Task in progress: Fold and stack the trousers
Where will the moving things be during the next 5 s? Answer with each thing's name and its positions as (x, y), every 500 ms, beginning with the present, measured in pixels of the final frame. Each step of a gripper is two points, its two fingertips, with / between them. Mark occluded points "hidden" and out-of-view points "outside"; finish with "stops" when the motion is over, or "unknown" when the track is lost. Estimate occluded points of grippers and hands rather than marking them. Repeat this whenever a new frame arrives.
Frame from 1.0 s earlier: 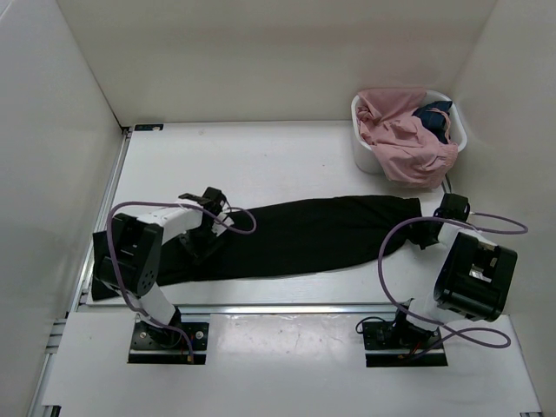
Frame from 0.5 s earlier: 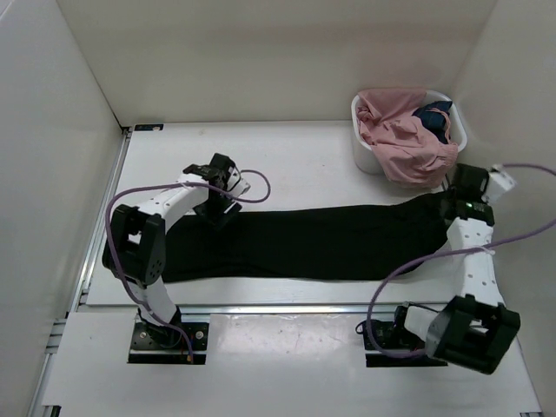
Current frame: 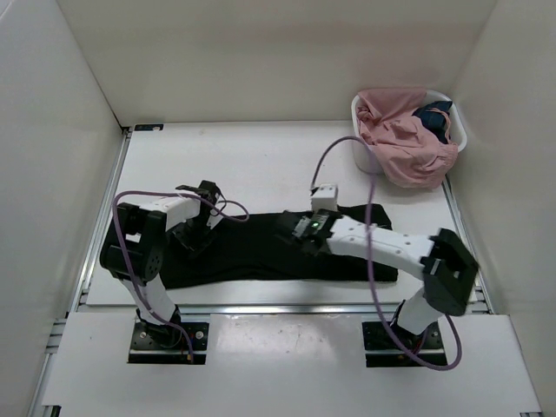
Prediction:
black trousers: (275, 246) (273, 246) (273, 246) (273, 246) (286, 245) (306, 243) (296, 246) (280, 247) stops
robot's left gripper: (171, 245)/(188, 260) (171, 245)/(187, 260) (171, 243)/(187, 258) (170, 242)/(187, 258) (149, 247)/(169, 259) (174, 236)/(192, 249) (219, 231)/(226, 237) (227, 232)/(227, 232) (194, 212)/(203, 217) (219, 180)/(233, 194) (245, 229)/(252, 241)
robot's right gripper: (334, 229)/(335, 229) (289, 245)/(305, 244) (278, 222)/(308, 220) (365, 238)/(389, 252) (372, 240)/(372, 240) (405, 209)/(405, 209) (293, 208)/(293, 208) (252, 217)/(252, 217) (216, 225)/(231, 219) (290, 211)/(298, 212) (325, 221)/(330, 224)

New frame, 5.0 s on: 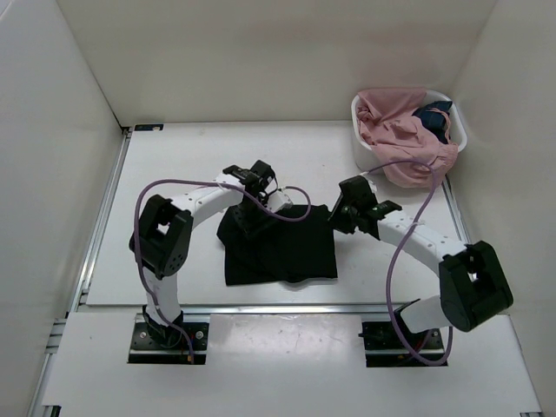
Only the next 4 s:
black trousers: (279, 243) (279, 244) (277, 247) (276, 248) (273, 237) (271, 225) stops
robot's left gripper: (245, 229)/(252, 241) (229, 254)/(231, 259) (217, 260)/(220, 287) (221, 264)/(229, 286) (222, 249)/(230, 270) (214, 229)/(226, 249) (168, 167)/(197, 187) (100, 226)/(134, 229) (94, 218)/(129, 219)
robot's right gripper: (325, 221)/(330, 224) (323, 233)/(325, 235) (324, 231)/(328, 234) (319, 245)/(338, 256) (316, 243)/(319, 246) (313, 226)/(323, 238) (365, 160)/(392, 177) (395, 210)/(429, 226) (398, 220)/(432, 236)

